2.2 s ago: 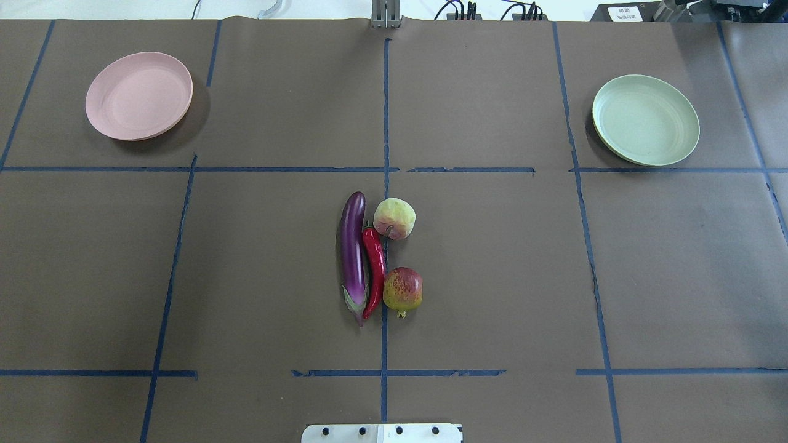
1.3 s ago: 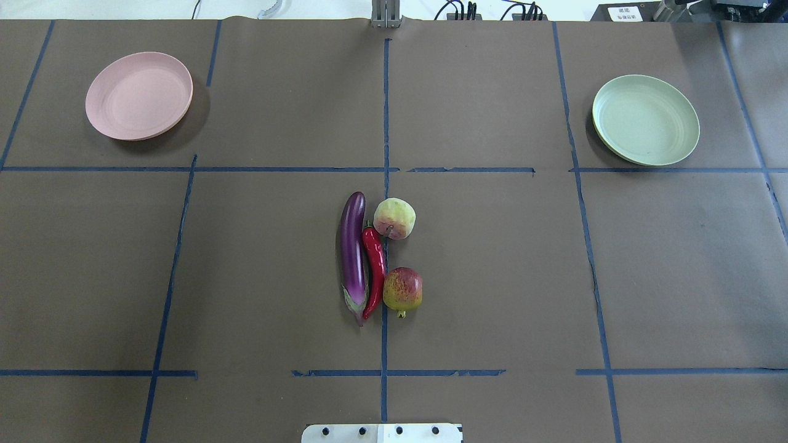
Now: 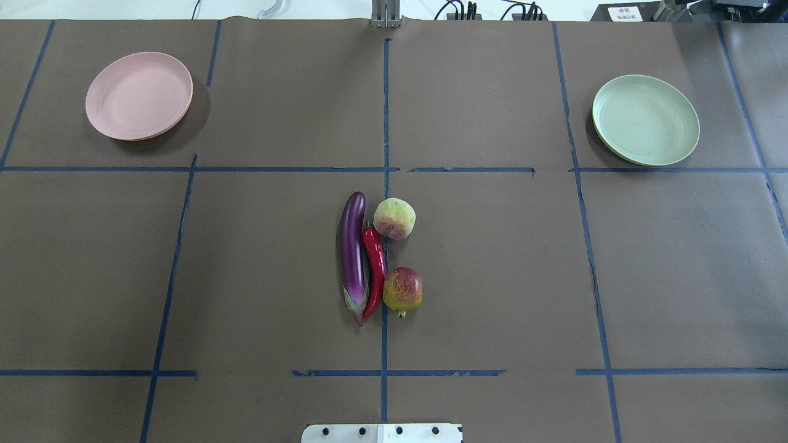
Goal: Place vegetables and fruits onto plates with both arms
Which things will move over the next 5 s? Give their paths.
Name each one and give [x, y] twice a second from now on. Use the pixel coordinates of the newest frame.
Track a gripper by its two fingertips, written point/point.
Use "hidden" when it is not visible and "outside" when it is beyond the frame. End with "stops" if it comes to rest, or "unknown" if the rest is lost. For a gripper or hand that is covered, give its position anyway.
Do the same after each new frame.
red-green pomegranate: [403, 289] [403, 289] [403, 289] [403, 289] [403, 289] [403, 289] [403, 289] [403, 289] [456, 257] [582, 173] [644, 132]
robot's left gripper: outside outside outside outside outside outside outside outside outside outside [11, 142]/[58, 144]
robot's right gripper: outside outside outside [618, 178]/[668, 180] [454, 226]/[505, 234] [397, 254]/[446, 265] [385, 272]/[433, 282] [384, 273]/[423, 282] [436, 241]/[473, 252] [559, 159]/[598, 163] [630, 115]/[666, 112]

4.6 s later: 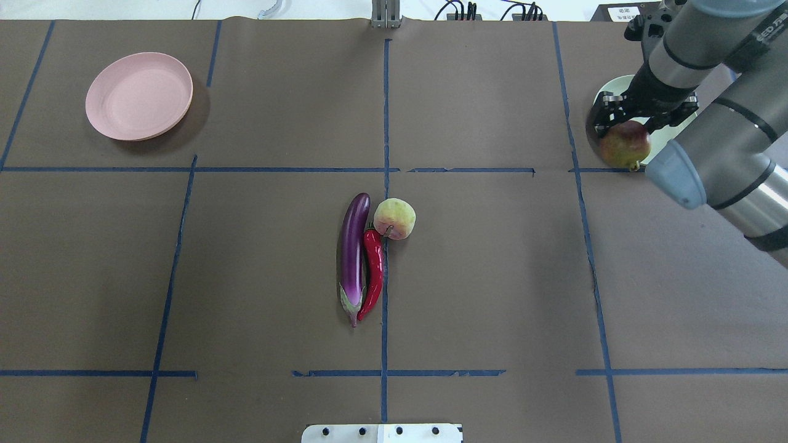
purple eggplant: [352, 256] [352, 256] [352, 256] [352, 256] [352, 256] [349, 257] [344, 246] [329, 191] [213, 88] [139, 78] [127, 85]
red-green pomegranate: [624, 144] [652, 128] [672, 110] [642, 91] [618, 101] [620, 112] [626, 121] [646, 126] [656, 130] stops
robot's left gripper: outside [62, 148]/[109, 148] [218, 191]/[266, 189] [298, 238]/[344, 239] [314, 251]/[358, 253] [322, 254]/[359, 256] [334, 256]/[356, 257] [320, 189]/[338, 189] [195, 81]/[213, 82] [125, 84]/[141, 84] [94, 78]/[132, 79]
robot's right gripper: [589, 140]/[628, 142] [635, 115]/[670, 112] [641, 112]/[681, 108] [640, 107]/[684, 103] [639, 106]/[684, 102] [638, 106]/[683, 102] [637, 105]/[682, 101] [597, 105]/[641, 105] [481, 124]/[523, 137] [408, 164]/[449, 182] [384, 184]/[426, 202]

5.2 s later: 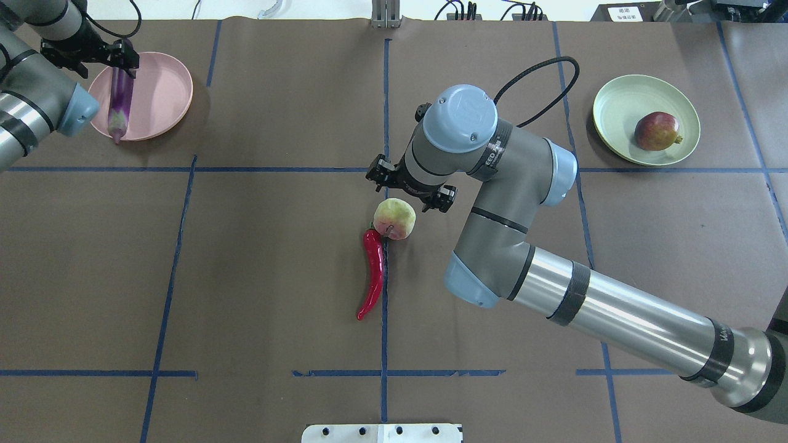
red chili pepper: [373, 272] [373, 272] [373, 272] [373, 272] [372, 274] [371, 276] [369, 278] [370, 276] [351, 231] [225, 119] [166, 93]
pale peach: [394, 219] [393, 219] [394, 217] [414, 188] [496, 154] [590, 121] [661, 97] [660, 99] hidden [661, 100] [661, 100]
robot's left gripper: [90, 74]/[134, 75] [98, 65]/[143, 64] [171, 91]/[213, 83] [265, 161]/[306, 146] [310, 212]/[352, 201] [337, 249]/[380, 241] [347, 252]/[388, 245] [362, 248]/[377, 246] [332, 188]/[348, 184] [214, 92]/[230, 88] [149, 65]/[163, 62]
robot's right gripper: [380, 191]/[422, 210] [379, 212]/[420, 229] [379, 206]/[416, 223] [434, 147]/[467, 162] [555, 93]/[590, 100] [630, 78]/[668, 81] [644, 88]/[682, 90] [628, 90]/[674, 91] [597, 78]/[643, 81] [566, 91]/[611, 103] [546, 113]/[590, 130]

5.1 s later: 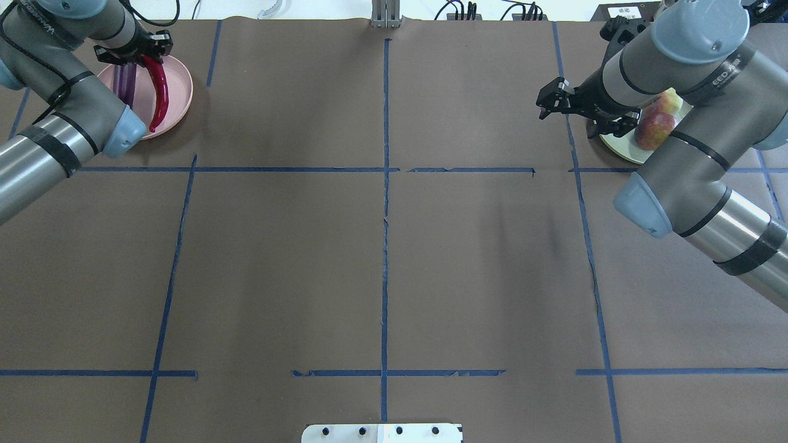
robot's left gripper: [146, 64]/[161, 61] [125, 52]/[163, 45] [94, 66]/[140, 60] [54, 92]/[106, 90] outside outside outside outside outside outside outside
robot's right gripper: [544, 116]/[588, 133] [543, 125]/[587, 143] [634, 125]/[681, 139] [772, 143]/outside outside outside outside outside outside outside outside

